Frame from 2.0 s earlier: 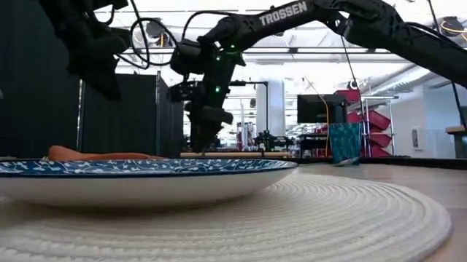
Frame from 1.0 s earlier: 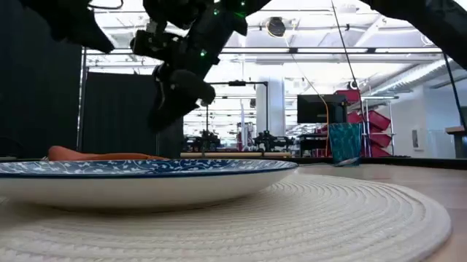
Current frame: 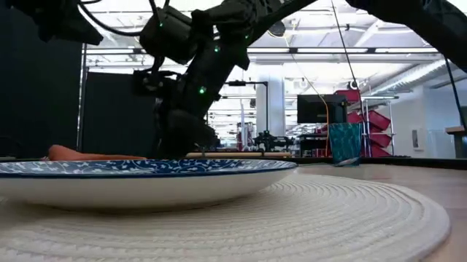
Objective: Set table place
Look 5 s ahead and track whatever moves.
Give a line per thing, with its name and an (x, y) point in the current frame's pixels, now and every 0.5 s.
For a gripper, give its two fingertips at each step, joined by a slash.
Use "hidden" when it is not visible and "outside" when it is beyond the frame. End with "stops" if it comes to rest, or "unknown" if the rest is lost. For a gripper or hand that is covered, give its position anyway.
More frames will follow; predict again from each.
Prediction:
orange cloth napkin: (104, 156) (108, 147) (116, 141) (135, 147) (140, 146) (146, 145) stops
round woven placemat: (207, 218) (198, 218) (191, 217) stops
left gripper: (103, 39)/(98, 44) (103, 39)/(98, 44) (103, 40)/(98, 45) (97, 54)/(91, 56) (70, 102)/(58, 97) (85, 122)/(69, 115) (92, 133)/(76, 127) (94, 140)/(80, 135) (97, 146)/(84, 142) (96, 152)/(78, 151) (93, 156)/(76, 157)
right gripper: (163, 163)/(158, 159) (145, 136)/(142, 132) (138, 119)/(136, 114) (170, 133)/(167, 129) (172, 130)/(169, 126) (176, 127)/(173, 123) stops

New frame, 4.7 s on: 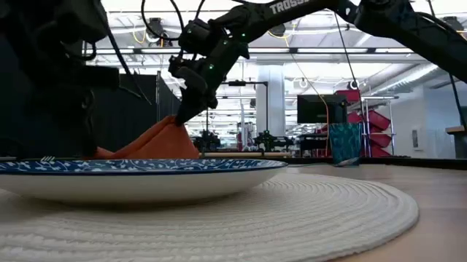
left gripper: (95, 154)/(73, 154) (92, 158)/(77, 159) (97, 157)/(91, 158) (107, 135)/(102, 137) (111, 123)/(106, 124) (111, 125)/(106, 126) (114, 127)/(110, 128) (122, 129)/(118, 129) (123, 127)/(115, 130) (119, 128)/(111, 132) (143, 142)/(139, 142)
right gripper: (178, 126)/(176, 122) (178, 126)/(176, 122) (178, 126)/(176, 122) (183, 121)/(181, 117) (187, 119)/(185, 116) (188, 122)/(186, 119) (188, 122)/(185, 119) (186, 115)/(184, 112) (190, 114)/(183, 106) (201, 104)/(195, 95) (225, 76)/(223, 73)

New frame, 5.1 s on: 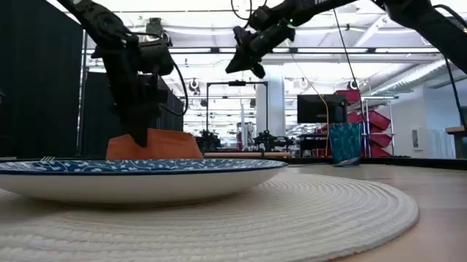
orange cloth napkin: (153, 146) (153, 153) (143, 153) (133, 153) (131, 154) (125, 155) (100, 154) (95, 155) (95, 155) (94, 155) (89, 150)
left gripper: (145, 146)/(142, 146) (135, 160)/(130, 160) (126, 143)/(121, 142) (116, 125)/(112, 124) (129, 138)/(124, 138) (137, 156)/(132, 156) (121, 154)/(113, 153) (143, 129)/(137, 129) (107, 140)/(101, 139) (89, 150)/(79, 149) (94, 145)/(82, 145)
right gripper: (228, 73)/(225, 70) (231, 74)/(228, 71) (233, 76)/(231, 73) (236, 79)/(234, 76) (235, 67)/(233, 64) (235, 52)/(232, 49) (236, 47)/(233, 44) (236, 47)/(233, 44) (235, 46)/(232, 43) (234, 44)/(231, 41) (234, 40)/(231, 37)

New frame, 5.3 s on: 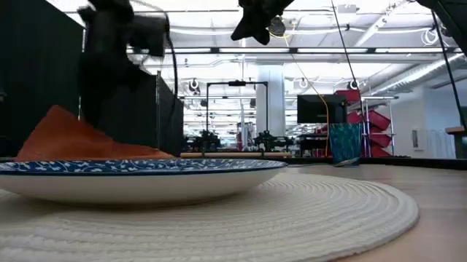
orange cloth napkin: (82, 143) (91, 154) (82, 154) (73, 154) (69, 154) (69, 154) (58, 156) (31, 156) (13, 160) stops
left gripper: (96, 127)/(90, 127) (123, 132)/(120, 131) (129, 137)/(125, 136) (134, 142)/(130, 142) (113, 148)/(109, 148) (74, 155)/(69, 155) (55, 158)/(47, 158) (12, 159)/(4, 159) outside (7, 153)/(3, 154) (29, 149)/(21, 149)
right gripper: (234, 41)/(231, 38) (234, 41)/(231, 38) (233, 40)/(230, 37) (232, 39)/(229, 36) (232, 39)/(229, 36) (233, 39)/(230, 36) (230, 35)/(227, 31) stops

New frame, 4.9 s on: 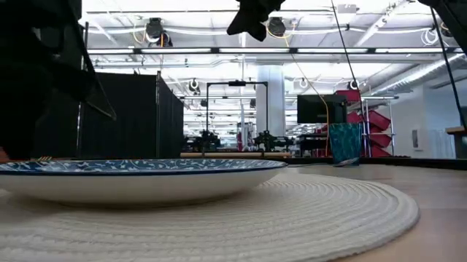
metal fork: (42, 160) (42, 160) (42, 160) (42, 160) (42, 160) (42, 160) (42, 160) hidden hidden (130, 161) (130, 161)
left gripper: (23, 160)/(15, 160) (51, 106)/(45, 104) (102, 74)/(98, 72) (94, 87)/(88, 86) (73, 112)/(63, 110) (70, 140)/(48, 141) (68, 155)/(39, 155) (81, 161)/(59, 161) (114, 160)/(94, 160) (148, 160)/(129, 160) (152, 141)/(136, 141)
right gripper: (230, 35)/(227, 32) (228, 33)/(225, 31) (245, 39)/(242, 36) (262, 37)/(260, 34) (267, 41)/(264, 38) (265, 54)/(262, 51) (264, 59)/(261, 55) (264, 58)/(262, 54) (265, 57)/(263, 54) (266, 57)/(263, 54) (269, 59)/(266, 56)

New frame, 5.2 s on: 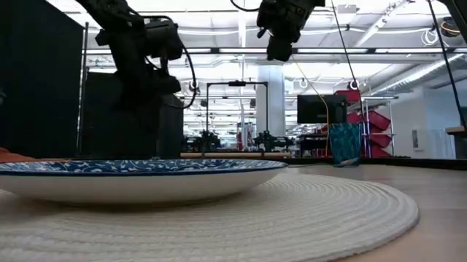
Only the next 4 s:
metal fork: (130, 161) (130, 161) (130, 161) (130, 161) (130, 161) (131, 160) (133, 160) (107, 131) (72, 85)
left gripper: (153, 134)/(139, 134) (152, 127)/(136, 127) (128, 140)/(112, 140) (137, 153)/(121, 153) (141, 160)/(123, 160) (139, 161)/(127, 161) (137, 161)/(130, 161) (119, 134)/(114, 134) (91, 91)/(86, 89)
right gripper: (270, 60)/(267, 57) (273, 63)/(270, 61) (274, 63)/(271, 61) (273, 63)/(271, 61) (273, 63)/(270, 61) (273, 63)/(270, 61) (272, 63)/(269, 61) (275, 66)/(272, 63) (278, 69)/(275, 66)

